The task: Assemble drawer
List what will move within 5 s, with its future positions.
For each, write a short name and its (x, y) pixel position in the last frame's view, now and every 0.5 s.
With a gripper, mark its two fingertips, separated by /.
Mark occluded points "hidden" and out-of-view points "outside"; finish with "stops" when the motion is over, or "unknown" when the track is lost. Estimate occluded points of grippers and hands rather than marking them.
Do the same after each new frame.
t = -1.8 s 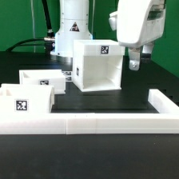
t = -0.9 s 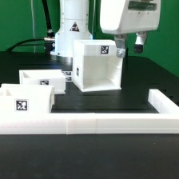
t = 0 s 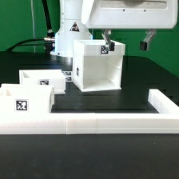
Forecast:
white drawer housing: (98, 65) (98, 65) (98, 65) (98, 65) (98, 65) (97, 65) (97, 65) (101, 68) (106, 72) (111, 76) (116, 80)
gripper: (114, 50)/(141, 49) (106, 33)/(131, 34) (106, 31)/(131, 32) (103, 39)/(127, 39) (105, 48)/(128, 47) (113, 48)/(120, 48) (116, 48)/(117, 48) (117, 49)/(118, 49) (128, 55)/(130, 55) (134, 61)/(135, 61) (144, 65)/(146, 65)

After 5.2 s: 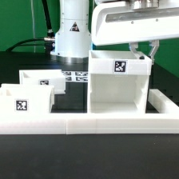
white drawer housing: (118, 82) (121, 81) (128, 80) (136, 81) (141, 84) (145, 87) stops
gripper: (144, 65)/(146, 64) (149, 62)/(151, 61) (145, 63)/(147, 63) (146, 62)/(147, 62) (150, 66)/(151, 66) (155, 69)/(156, 69) (152, 70)/(159, 70) (138, 59)/(158, 56) (125, 36)/(150, 30) (102, 42)/(136, 36) (64, 51)/(98, 44)

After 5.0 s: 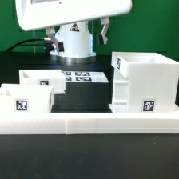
white drawer with knob: (24, 101) (24, 101) (24, 101) (24, 101) (24, 101) (24, 101) (23, 101) (23, 102) (24, 100) (31, 94) (39, 96)
gripper: (64, 51)/(98, 44) (40, 60)/(74, 57) (28, 71)/(61, 70) (22, 84)/(55, 82) (26, 94)/(58, 93) (30, 104)/(61, 103) (42, 104)/(54, 103) (47, 104)/(49, 104) (49, 100)/(51, 100) (51, 93)/(53, 93) (51, 94)/(53, 94)

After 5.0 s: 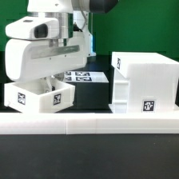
white drawer with knob: (39, 96) (47, 96) (57, 97) (54, 98) (63, 99) (72, 100) (80, 101) (86, 105) (93, 106) (95, 106) (95, 105)
gripper: (51, 94)/(53, 94) (48, 93)/(48, 92) (51, 93)/(51, 93) (50, 94)/(50, 94) (48, 96)/(48, 95) (50, 96)/(50, 95) (65, 97)/(65, 96) (72, 101)/(72, 100) (79, 101)/(79, 100) (82, 100)/(82, 99) (82, 102)/(81, 101)

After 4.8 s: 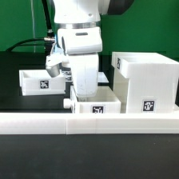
white drawer with knob: (95, 105) (95, 105) (99, 105) (102, 106) (104, 106) (107, 106) (111, 107) stops
gripper: (82, 102)/(81, 101) (83, 102)/(82, 101) (87, 102)/(87, 101) (89, 102)/(89, 101) (89, 101)/(89, 101) (93, 102)/(93, 101) (97, 103)/(97, 102) (97, 104)/(95, 99) (98, 93)/(93, 83) (78, 85)/(75, 75) (62, 100)/(59, 88)

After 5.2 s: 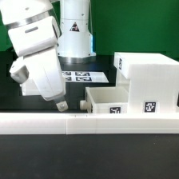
white drawer with knob: (111, 107) (111, 107) (111, 107) (117, 106) (123, 107) (128, 107) (140, 107) stops
gripper: (62, 107)/(59, 94) (75, 110)/(71, 97) (83, 110)/(79, 97) (93, 112)/(90, 99) (96, 115)/(91, 102) (98, 115)/(90, 102) (113, 114)/(103, 102) (109, 115)/(100, 103) (66, 100)/(62, 91) (50, 82)/(51, 74) (42, 85)/(56, 75)

